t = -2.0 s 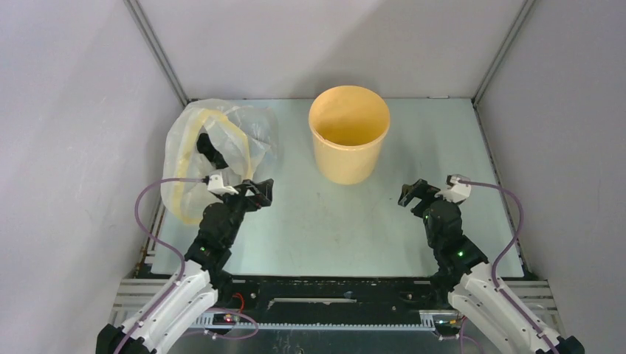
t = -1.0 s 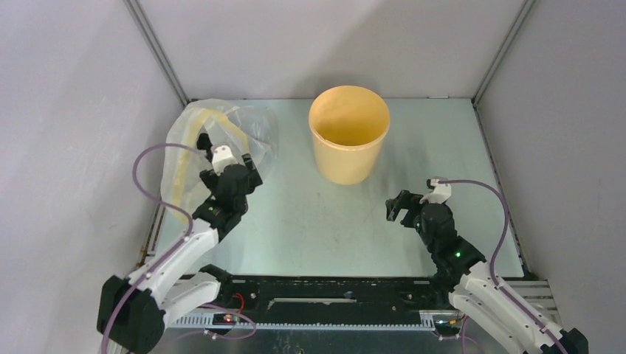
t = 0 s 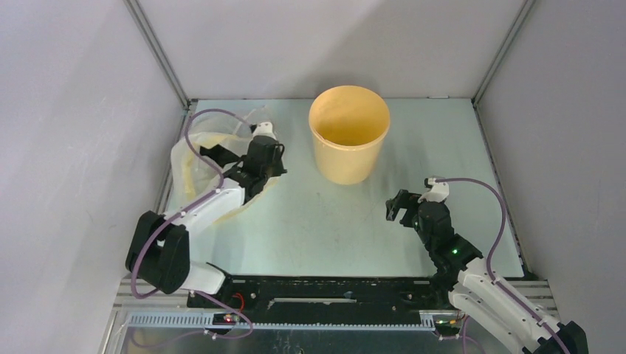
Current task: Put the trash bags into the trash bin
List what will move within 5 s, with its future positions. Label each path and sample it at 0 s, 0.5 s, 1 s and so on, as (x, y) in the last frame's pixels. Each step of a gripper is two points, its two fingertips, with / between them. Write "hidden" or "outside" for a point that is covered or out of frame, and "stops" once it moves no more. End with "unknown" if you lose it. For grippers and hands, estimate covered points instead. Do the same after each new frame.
black trash bag: (222, 156) (229, 158) (235, 157) (235, 157) (235, 157) (233, 157) (229, 150) (227, 148) (226, 149) (242, 161) (255, 159)
clear bag with yellow rim: (223, 165) (235, 170) (240, 168) (241, 169) (241, 170) (241, 170) (240, 169) (237, 170) (235, 172) (240, 184) (240, 185)
blue trash bag: hidden hidden hidden hidden hidden hidden hidden hidden (241, 157) hidden (260, 181)
robot's left gripper: (280, 161)/(280, 161) (267, 165)/(286, 164) (237, 179)/(241, 177) (229, 166)/(231, 165) (224, 157)/(232, 152) (230, 162)/(235, 158) (226, 141)/(226, 141) (220, 142)/(220, 142) (212, 117)/(212, 117) (241, 125)/(241, 125) (244, 145)/(244, 145)
robot's right gripper: (388, 202)/(413, 205) (387, 202)/(413, 206) (387, 202)/(413, 206) (387, 202)/(413, 206) (387, 202)/(412, 205) (387, 202)/(412, 205) (385, 203)/(410, 206) (385, 203)/(410, 206) (385, 203)/(410, 206) (385, 203)/(410, 206) (366, 210)/(389, 203)

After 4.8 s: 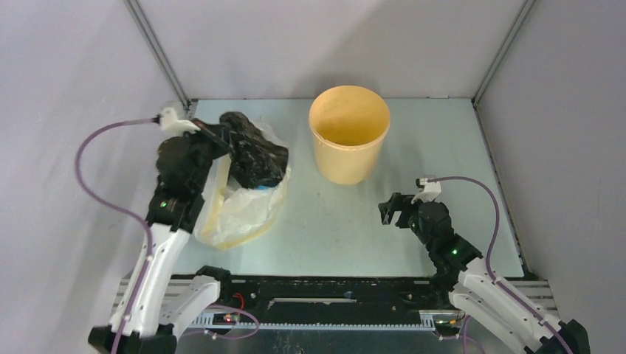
black trash bag: (253, 154) (257, 171) (258, 176) (257, 175) (289, 178) (327, 180) (357, 194) (362, 196) (365, 200) (358, 206) (332, 218)
clear bag with yellow rim: (241, 185) (240, 186) (239, 185) (237, 185) (238, 184) (241, 184) (241, 184) (239, 183) (234, 175) (228, 162) (227, 156)
blue trash bag: (260, 181) hidden hidden hidden hidden (260, 194) (261, 194) (252, 184) (243, 164) (239, 146) (239, 146)
robot's left gripper: (230, 123)/(230, 123) (246, 145)/(246, 145) (252, 140)/(252, 140) (257, 140)/(257, 140) (263, 142)/(276, 142) (238, 172)/(256, 163) (240, 200)/(254, 184) (240, 187)/(240, 187) (229, 160)/(229, 160) (232, 132)/(238, 123) (240, 155)/(260, 140)
robot's right gripper: (379, 205)/(403, 204) (325, 209)/(344, 193) (280, 198)/(300, 181) (260, 191)/(278, 173) (277, 172)/(277, 172) (331, 176)/(331, 176) (355, 188)/(355, 188) (361, 191)/(361, 191) (366, 193)/(366, 193) (362, 203)/(362, 203) (331, 230)/(349, 216)

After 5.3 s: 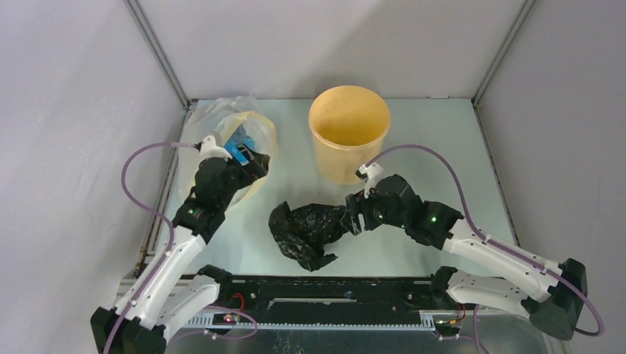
black trash bag: (306, 232) (305, 229) (306, 230) (306, 229) (321, 219) (342, 208) (342, 212) (340, 210) (342, 210) stops
robot's left gripper: (246, 167)/(267, 157) (269, 207)/(290, 204) (266, 222)/(286, 216) (272, 220)/(286, 216) (269, 210)/(269, 210) (266, 213)/(266, 213) (271, 206)/(271, 206) (276, 202)/(276, 202) (287, 213)/(287, 213) stops
robot's right gripper: (341, 221)/(359, 211) (340, 226)/(360, 218) (340, 221)/(360, 218) (339, 220)/(339, 220) (368, 205)/(368, 205) (423, 200)/(423, 200) (394, 202)/(413, 204) (364, 201)/(385, 196) (362, 195)/(383, 195) (345, 157)/(367, 159) (342, 172)/(362, 171)

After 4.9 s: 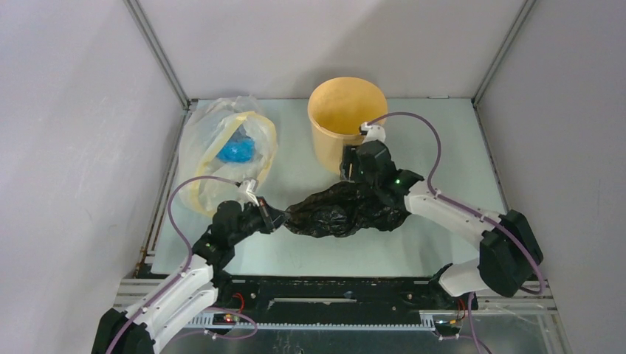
black trash bag: (346, 210) (345, 210) (344, 208) (342, 198) (344, 199) (344, 206) (342, 209) (342, 209) (351, 202) (359, 196) (362, 194)
robot's left gripper: (289, 214)/(289, 214) (289, 213)/(289, 213) (281, 213)/(281, 213) (264, 208)/(264, 208) (267, 199)/(267, 199) (279, 194)/(279, 194) (280, 194)/(280, 194) (280, 194)/(280, 194) (273, 195)/(289, 196) (286, 209)/(302, 213) (291, 208)/(308, 212)
robot's right gripper: (342, 166)/(362, 165) (349, 189)/(369, 187) (368, 193)/(369, 193) (404, 171)/(405, 171) (406, 183)/(426, 186) (360, 209)/(377, 197) (339, 222)/(351, 210) (342, 216)/(342, 216) (363, 175)/(363, 175) (366, 163)/(366, 163) (374, 160)/(374, 160)

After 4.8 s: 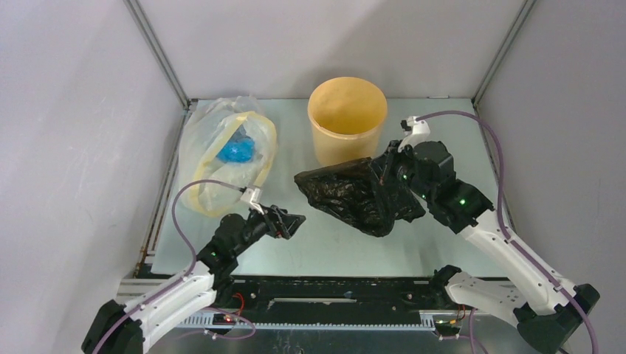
black trash bag: (361, 194) (362, 194) (368, 193) (373, 190) (375, 188) (372, 187) (358, 132) (321, 166) (300, 171) (313, 171) (319, 179)
robot's left gripper: (287, 211)/(304, 216) (303, 197)/(318, 200) (317, 186)/(328, 188) (320, 190)/(331, 192) (327, 185)/(336, 186) (333, 183)/(333, 183) (305, 136)/(305, 136) (300, 202)/(300, 202) (284, 206)/(284, 206) (291, 215)/(291, 215) (280, 221)/(280, 221)
robot's right gripper: (371, 161)/(371, 161) (374, 163)/(374, 163) (382, 160)/(382, 160) (394, 154)/(394, 154) (397, 153)/(397, 153) (402, 157)/(402, 157) (427, 92)/(427, 92) (406, 159)/(406, 159) (419, 165)/(419, 165) (404, 172)/(404, 172) (403, 190)/(403, 190)

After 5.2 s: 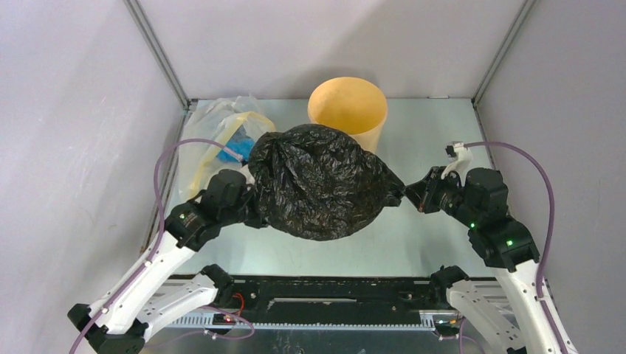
black trash bag: (321, 182) (315, 191) (330, 205) (312, 211) (322, 192) (333, 146) (358, 98) (367, 74) (370, 83) (369, 70) (369, 66)
robot's left gripper: (280, 216)/(280, 216) (282, 211)/(282, 211) (289, 201)/(289, 201) (271, 197)/(271, 197) (256, 182)/(256, 182) (267, 124)/(267, 124) (271, 66)/(271, 66) (285, 27)/(285, 27) (302, 36)/(302, 36) (301, 16)/(301, 16) (308, 43)/(308, 43)
robot's right gripper: (402, 188)/(402, 188) (360, 219)/(360, 219) (335, 225)/(335, 225) (346, 212)/(346, 212) (404, 169)/(404, 169) (414, 120)/(414, 120) (456, 66)/(456, 66) (463, 40)/(463, 40) (454, 47)/(454, 47) (452, 24)/(452, 24) (439, 32)/(439, 32)

